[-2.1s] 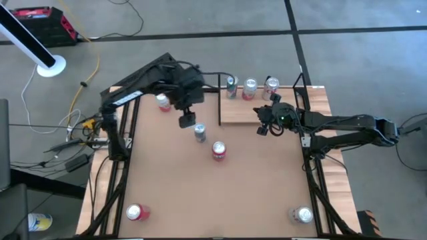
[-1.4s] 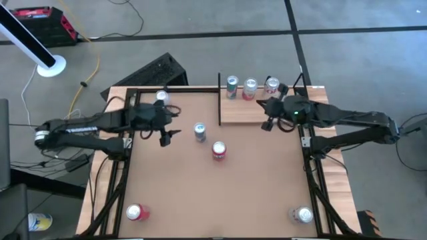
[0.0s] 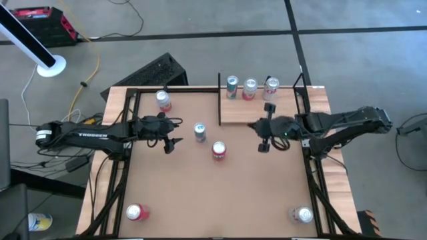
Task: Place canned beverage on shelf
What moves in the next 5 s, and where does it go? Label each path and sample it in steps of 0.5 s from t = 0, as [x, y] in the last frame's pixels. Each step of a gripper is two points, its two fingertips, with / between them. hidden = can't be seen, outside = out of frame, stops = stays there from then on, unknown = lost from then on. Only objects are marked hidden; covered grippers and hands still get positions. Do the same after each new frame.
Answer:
robot's right gripper: [248, 125]/[248, 125] [245, 144]/[245, 143] [225, 150]/[225, 147] [226, 146]/[225, 134] [223, 155]/[220, 144] [219, 155]/[216, 144] [218, 157]/[214, 143] [219, 157]/[215, 142] stops

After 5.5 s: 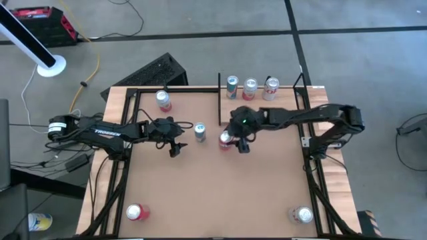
red soda can: [225, 141] [254, 112] [274, 103] [279, 102] [281, 103] [282, 104] [282, 105] [280, 104] [281, 103] [283, 102] [284, 102]
robot's right gripper: [226, 143]/[224, 131] [255, 115]/[256, 103] [274, 102]/[277, 92] [278, 102]/[283, 93] [279, 102]/[285, 93] [279, 102]/[286, 92] [277, 100]/[284, 90] [277, 105]/[278, 104] [282, 105]/[282, 105] [293, 102]/[293, 102] [295, 102]/[295, 102]

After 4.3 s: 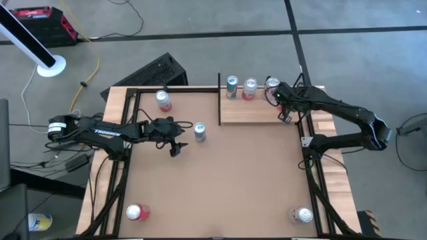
red soda can: [283, 103] [284, 102] [284, 101] [285, 101] [286, 100] [286, 98] [286, 95] [287, 93] [288, 90] stops
robot's right gripper: [291, 102]/[291, 102] [294, 104]/[294, 103] [298, 99]/[298, 99] [297, 102]/[298, 102] [294, 102]/[294, 102] [298, 95]/[298, 94] [289, 105]/[289, 105] [291, 95]/[291, 95] [291, 96]/[291, 96] [286, 91]/[286, 91] [289, 92]/[289, 92]

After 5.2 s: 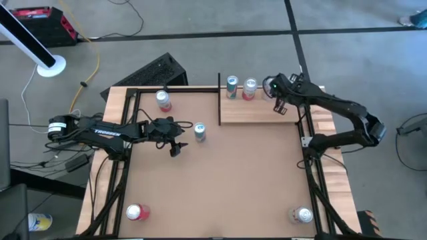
slim silver and blue can: [200, 132] [200, 132] [200, 132] [200, 132] [201, 132] [202, 132] [203, 133] [218, 130] [235, 112] [240, 101] [238, 102]
robot's left gripper: [186, 132]/[189, 143] [186, 132]/[189, 143] [190, 132]/[192, 144] [196, 126]/[199, 138] [200, 123]/[203, 136] [203, 123]/[205, 136] [203, 124]/[205, 133] [219, 125]/[220, 135] [240, 99]/[243, 108] [239, 88]/[242, 96] [239, 93]/[242, 101]
robot's right gripper: [284, 93]/[284, 93] [250, 121]/[251, 121] [236, 150]/[236, 150] [244, 159]/[244, 159] [244, 158]/[244, 157] [244, 158]/[244, 157] [244, 158]/[244, 158] [245, 158]/[245, 158] [248, 157]/[248, 156] [252, 155]/[252, 154] [252, 155]/[252, 154]

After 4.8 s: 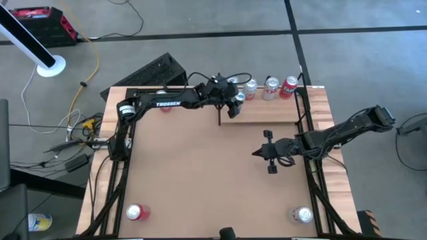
robot's left gripper: [239, 93]/[242, 101] [236, 94]/[241, 104] [236, 92]/[240, 103] [216, 82]/[221, 94] [194, 111]/[198, 121] [189, 122]/[193, 132] [189, 122]/[193, 132] [189, 123]/[193, 132] [189, 123]/[193, 133] [187, 119]/[191, 128] [169, 88]/[177, 94]
robot's right gripper: [252, 155]/[252, 154] [252, 155]/[252, 154] [251, 152]/[251, 152] [249, 134]/[249, 134] [245, 117]/[245, 116] [241, 113]/[241, 113] [236, 112]/[236, 112] [239, 109]/[239, 109] [239, 108]/[239, 108] [241, 112]/[241, 112] [239, 132]/[239, 132]

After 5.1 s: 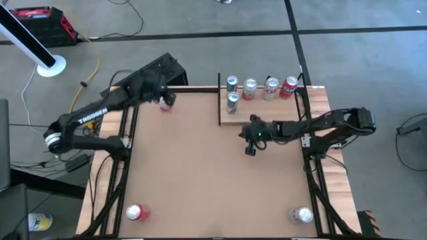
white and red can: [163, 101] [163, 101] [163, 101] [163, 101] [163, 101] [174, 122] [193, 140] [215, 145] [231, 151] stops
robot's left gripper: [164, 84]/[172, 89] [157, 84]/[169, 90] [159, 90]/[170, 95] [158, 96]/[168, 102] [159, 96]/[168, 101] [170, 111]/[177, 118] [199, 141]/[203, 150] [231, 137]/[233, 148] [233, 142]/[235, 153] [233, 140]/[237, 155] [228, 132]/[231, 149]
robot's right gripper: [239, 135]/[239, 135] [238, 140]/[238, 140] [238, 140]/[238, 140] [238, 141]/[238, 141] [240, 141]/[240, 141] [249, 147]/[249, 146] [257, 143]/[257, 142] [264, 139]/[264, 138] stops

